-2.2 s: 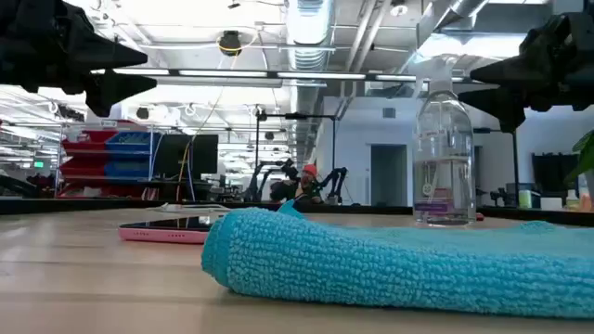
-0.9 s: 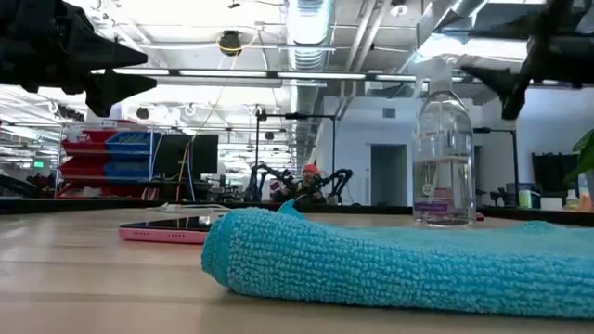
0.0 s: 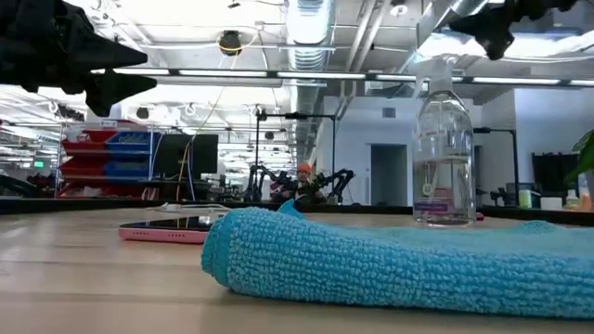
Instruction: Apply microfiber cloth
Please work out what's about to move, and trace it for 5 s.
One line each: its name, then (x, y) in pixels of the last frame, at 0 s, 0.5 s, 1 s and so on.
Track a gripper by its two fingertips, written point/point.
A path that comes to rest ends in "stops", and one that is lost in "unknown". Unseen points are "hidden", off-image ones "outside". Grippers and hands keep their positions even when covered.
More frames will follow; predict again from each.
clear spray bottle: (444, 147) (444, 147) (444, 147) (442, 137) (459, 100) (561, 97) hidden hidden hidden hidden hidden
left gripper: (148, 58)/(157, 83) (148, 58)/(157, 83) (148, 58)/(157, 83) (148, 58)/(157, 83) (148, 58)/(157, 83) (148, 58)/(157, 83) (148, 58)/(157, 83) (148, 58)/(157, 83) (148, 58)/(157, 83) (146, 45)/(156, 75) (133, 52)/(144, 78)
right gripper: (462, 0)/(448, 25) (475, 64)/(466, 64) (449, 85)/(450, 81) (420, 80)/(434, 79) (420, 40)/(453, 39) outside outside outside outside outside (276, 148)/(301, 172)

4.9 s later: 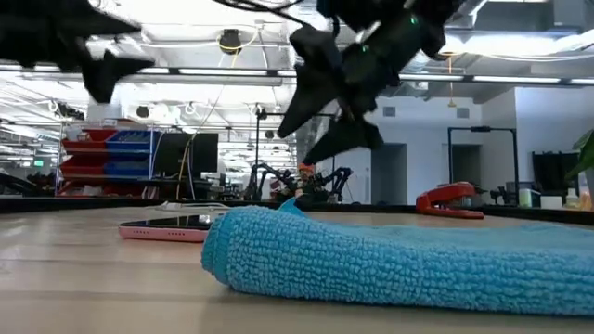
pink smartphone: (178, 229) (178, 229) (178, 229) (213, 225) (249, 221) (237, 204) (250, 165) (291, 85) (286, 50) (289, 57) (290, 62)
left gripper: (141, 29)/(155, 63) (98, 145)/(102, 137) (117, 232)/(126, 224) (159, 231)/(167, 223) (201, 230)/(208, 222) (211, 224)/(219, 215) (196, 202)/(202, 196) (207, 94)/(203, 110) (274, 40)/(285, 95) (301, 75)/(298, 95) (316, 98)/(306, 97)
right gripper: (280, 135)/(303, 163) (259, 197)/(293, 208) (239, 190)/(283, 215) (240, 189)/(284, 214) (241, 188)/(286, 213) (226, 183)/(255, 206) (232, 157)/(244, 163) (275, 83)/(284, 87) (272, 42)/(282, 47) (289, 41)/(297, 45) (299, 40)/(306, 45)

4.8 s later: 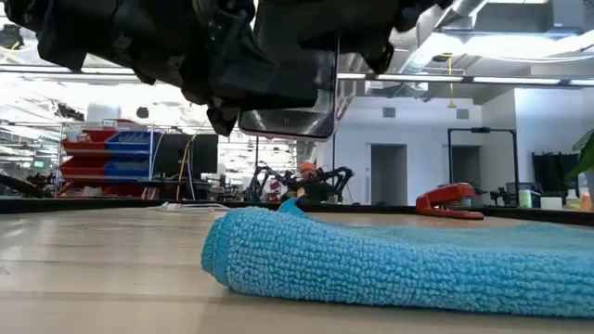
pink smartphone: (291, 61) (289, 63) (287, 65) (302, 17) (418, 139) (330, 146) (337, 120) (337, 117) (335, 121) (339, 117) (344, 109)
blue microfiber cloth: (408, 262) (408, 262) (408, 262) (408, 262) (422, 252) (368, 232) stops
left gripper: (316, 96)/(306, 95) (314, 101)/(305, 100) (312, 105)/(303, 105) (343, 19)/(327, 32) (457, 193)/(442, 190) (357, 185)/(348, 183) (362, 161)/(352, 160) (361, 158)/(352, 158) (359, 163)/(350, 162) (364, 155)/(353, 154) (371, 144)/(359, 143)

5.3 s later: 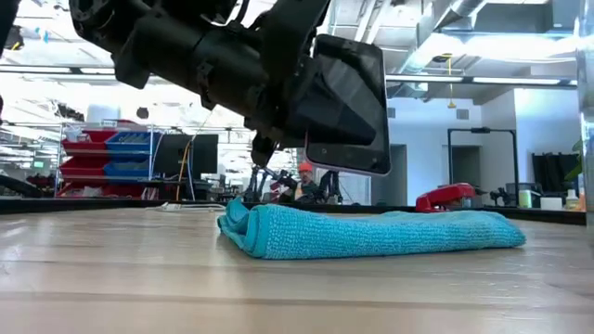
clear spray bottle: (591, 107) (576, 117) (573, 119) (575, 119) (587, 117) (584, 118) (582, 119) (581, 119) (576, 121) stops
pink smartphone: (347, 105) (348, 104) (366, 73) (395, 25) (400, 19) (397, 25) (392, 32) (387, 40) (340, 115) (320, 137) (318, 139)
left gripper: (375, 137)/(362, 136) (377, 135)/(364, 135) (396, 105)/(383, 107) (423, 53)/(410, 59) (428, 39)/(414, 46) (424, 53)/(410, 59) (415, 66)/(402, 70) (406, 78)/(393, 80) (363, 156)/(352, 154) (343, 183)/(334, 180) (341, 186)/(331, 183)

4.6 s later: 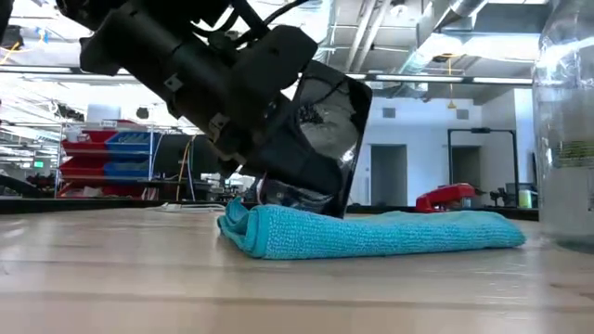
clear spray bottle: (576, 121) (576, 121) (580, 120) (581, 119) (576, 119) (566, 119) (555, 119) (544, 117) (521, 114) (523, 113) (538, 116)
pink smartphone: (316, 141) (318, 139) (319, 138) (322, 136) (350, 107) (369, 85) (376, 78) (393, 48) (391, 44) (397, 35) (374, 60)
blue microfiber cloth: (368, 232) (368, 232) (368, 232) (368, 232) (368, 232) (366, 232) (363, 231) (355, 230) (344, 229) (342, 229) (351, 230)
left gripper: (340, 188)/(330, 185) (341, 186)/(332, 183) (342, 185)/(332, 182) (345, 181)/(336, 179) (373, 146)/(362, 144) (393, 120)/(381, 119) (402, 110)/(389, 110) (420, 79)/(407, 81) (419, 75)/(406, 78) (427, 61)/(414, 65) (401, 89)/(388, 91)

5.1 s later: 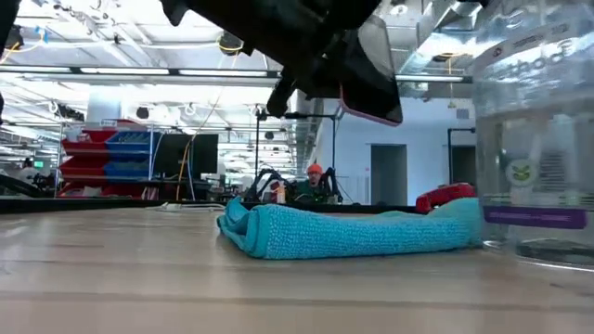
clear spray bottle: (542, 117) (557, 117) (556, 117) (569, 118) (585, 119) stops
pink smartphone: (368, 67) (381, 39) (380, 43) (363, 70) (343, 103) (315, 131) (275, 140) (210, 145) (175, 148) (190, 113) (158, 134)
blue microfiber cloth: (354, 230) (361, 230) (361, 230) (362, 231) (364, 231) (364, 231) (311, 229) (208, 224) (158, 222) (171, 224) (173, 224)
left gripper: (394, 96)/(381, 98) (407, 70)/(394, 72) (405, 75)/(392, 78) (383, 108)/(371, 109) (355, 148)/(345, 146) (321, 184)/(312, 179) (266, 201)/(265, 194) (178, 213)/(187, 204) (141, 213)/(152, 204) (173, 161)/(176, 154) (152, 178)/(149, 172)
right gripper: outside outside outside outside outside outside outside (337, 79)/(345, 82) (261, 85)/(274, 100) (282, 114)/(291, 129) (297, 176)/(321, 193)

